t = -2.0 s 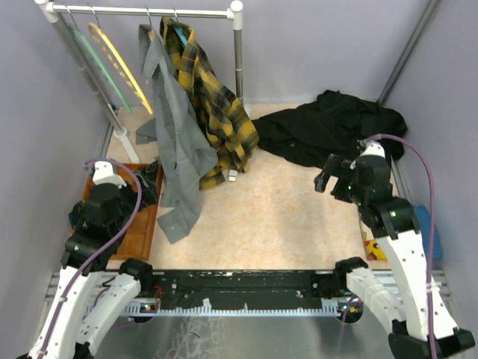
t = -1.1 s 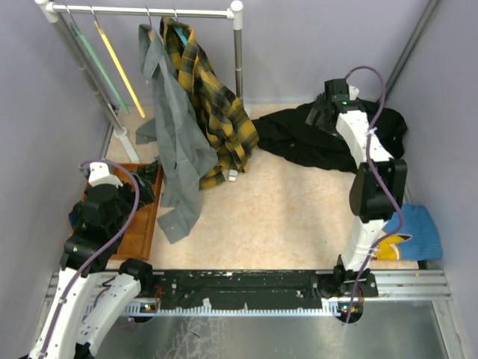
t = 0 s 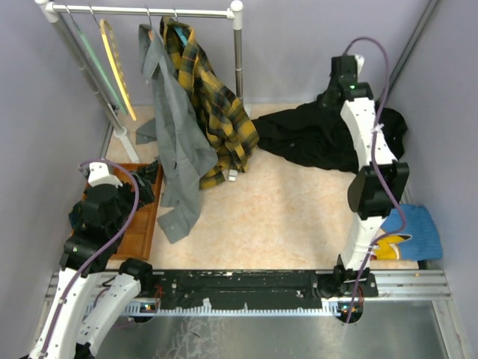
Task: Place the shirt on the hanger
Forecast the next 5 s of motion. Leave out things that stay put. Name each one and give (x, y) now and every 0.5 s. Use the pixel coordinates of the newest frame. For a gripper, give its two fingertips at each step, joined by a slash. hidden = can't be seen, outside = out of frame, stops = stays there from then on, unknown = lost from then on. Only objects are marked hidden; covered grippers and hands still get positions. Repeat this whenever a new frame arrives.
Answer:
black shirt: (323, 133) (323, 133) (323, 133) (323, 133) (323, 132) (337, 115) (309, 157) (275, 193) (276, 194) (276, 194) (275, 198)
second black shirt: (360, 130) (360, 130) (360, 130) (360, 130) (360, 130) (357, 129) (353, 134) stops
robot's left gripper: (121, 192)/(148, 181) (122, 192)/(149, 181) (123, 192)/(150, 181) (121, 192)/(149, 181) (121, 192)/(149, 181) (120, 192)/(148, 181) (117, 192)/(144, 181) (123, 190)/(150, 180) (134, 189)/(161, 182) (135, 185)/(160, 177) (134, 171)/(158, 162)
robot's right gripper: (333, 104)/(333, 104) (338, 67)/(366, 75) (313, 114)/(338, 118) (309, 135)/(328, 137) (321, 115)/(321, 115) (330, 55)/(330, 55) (246, 157)/(246, 157) (245, 197)/(266, 189) (310, 158)/(333, 165) (304, 160)/(323, 167) (313, 166)/(313, 166)

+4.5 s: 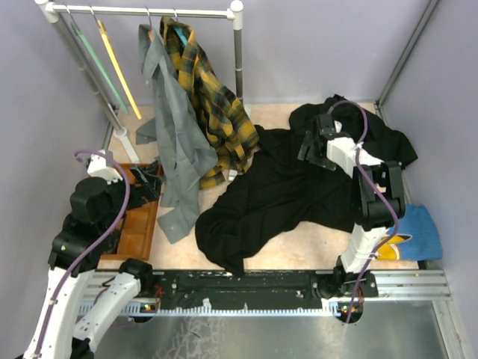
black shirt: (276, 194) (275, 199) (274, 203) (272, 208) (267, 215) (267, 215) (267, 215) (267, 210) (266, 185) (269, 206) (276, 209)
robot's left gripper: (135, 184)/(161, 176) (134, 171)/(158, 162) (145, 150)/(165, 140) (138, 138)/(153, 129) (142, 138)/(155, 129) (145, 137)/(158, 127) (147, 134)/(159, 125) (146, 133)/(157, 124) (147, 128)/(158, 119) (148, 140)/(162, 134) (159, 171)/(181, 164)
robot's right gripper: (304, 161)/(323, 167) (314, 165)/(314, 165) (305, 122)/(305, 122) (293, 154)/(307, 155) (295, 167)/(320, 170) (280, 181)/(301, 184) (249, 189)/(267, 185) (259, 176)/(259, 176) (237, 89)/(237, 89) (328, 145)/(342, 150) (289, 159)/(313, 157)

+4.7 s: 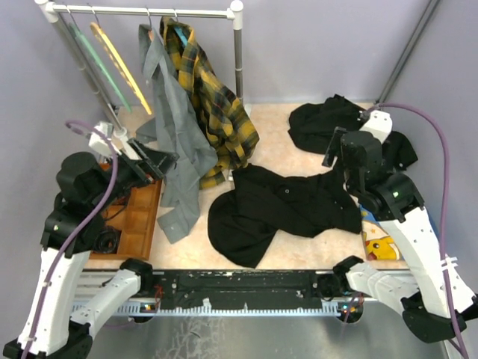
black shirt: (276, 209) (276, 209) (276, 209) (272, 197) (274, 161) (280, 157) (282, 185) stops
robot's left gripper: (159, 161)/(177, 153) (154, 175)/(177, 170) (155, 183)/(179, 178) (155, 187)/(178, 182) (155, 188)/(178, 182) (153, 188)/(176, 184) (160, 187)/(183, 183) (163, 190)/(186, 186) (149, 191)/(173, 186) (144, 195)/(168, 189) (147, 196)/(171, 190)
robot's right gripper: (331, 150)/(356, 156) (258, 193)/(279, 185) (253, 195)/(270, 189) (264, 164)/(264, 164) (286, 45)/(286, 45) (270, 63)/(270, 63) (320, 136)/(330, 139) (293, 154)/(315, 151) (248, 210)/(266, 198) (256, 210)/(267, 201) (270, 194)/(270, 194)

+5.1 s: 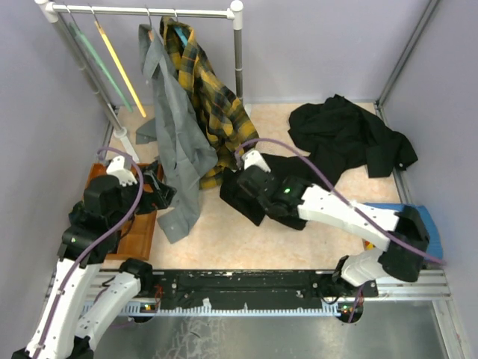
black shirt: (281, 185) (272, 166) (262, 170) (258, 177) (258, 186) (264, 192) (264, 192) (265, 186) (279, 138) (263, 169) (258, 207)
second black shirt: (351, 135) (351, 135) (348, 140) (347, 143) stops
robot's left gripper: (151, 193)/(175, 188) (161, 169)/(183, 173) (159, 162)/(181, 170) (161, 159)/(183, 166) (171, 159)/(190, 165) (234, 182)/(256, 192) (258, 176)/(283, 186) (261, 164)/(261, 164) (241, 78)/(241, 78) (233, 85)/(233, 85) (238, 193)/(238, 193)
robot's right gripper: (269, 190)/(269, 190) (241, 125)/(241, 125) (219, 121)/(219, 121) (230, 63)/(230, 63) (234, 107)/(234, 107) (281, 141)/(281, 141) (274, 145)/(274, 145) (280, 134)/(280, 134) (318, 72)/(318, 72) (314, 68)/(314, 68) (285, 174)/(285, 174)

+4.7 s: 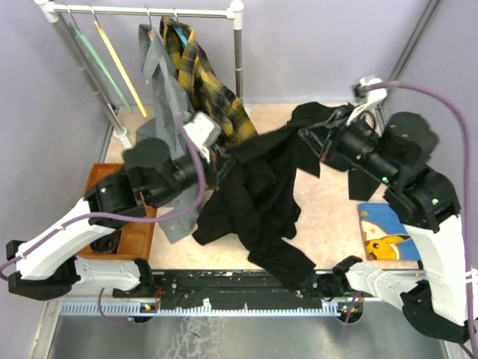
black shirt: (259, 200) (257, 214) (254, 227) (254, 230) (254, 230) (254, 230) (253, 230) (251, 228) stops
robot's left gripper: (240, 155)/(240, 155) (230, 222)/(230, 222) (219, 211)/(236, 219) (212, 191)/(235, 203) (226, 209)/(238, 214) (223, 216)/(233, 219) (230, 211)/(230, 211) (216, 190)/(216, 190) (212, 187)/(212, 187) (207, 185)/(207, 185) (195, 181)/(195, 181)
robot's right gripper: (298, 128)/(298, 128) (279, 217)/(279, 217) (271, 208)/(276, 208) (277, 190)/(294, 187) (286, 191)/(304, 188) (285, 194)/(302, 191) (279, 205)/(297, 201) (271, 209)/(286, 205) (266, 213)/(277, 210) (281, 203)/(281, 203) (284, 187)/(296, 184)

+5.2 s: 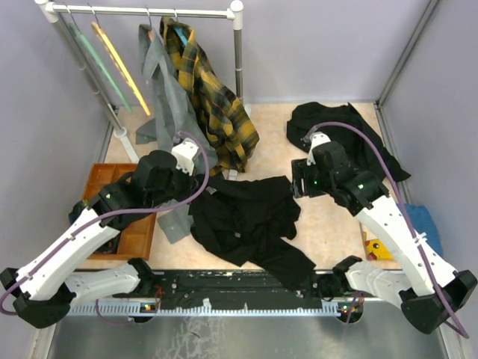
black shirt: (250, 226) (250, 226) (250, 226) (249, 225) (249, 226) (249, 228) (249, 228) (249, 228) (249, 227) (250, 195) (253, 196)
robot's left gripper: (197, 182)/(197, 182) (201, 184)/(201, 184) (199, 182)/(199, 182) (196, 179)/(196, 179) (194, 181)/(194, 181) (204, 198)/(204, 198) (204, 194)/(204, 194) (203, 192)/(203, 192) (201, 192)/(201, 192) (203, 139)/(203, 139) (198, 100)/(198, 100)
robot's right gripper: (292, 186)/(309, 183) (249, 206)/(265, 192) (249, 207)/(260, 191) (248, 208)/(248, 208) (247, 211)/(247, 211) (248, 205)/(249, 205) (260, 196)/(275, 189) (255, 208)/(274, 202) (262, 210)/(262, 210) (275, 132)/(275, 132) (287, 89)/(287, 89)

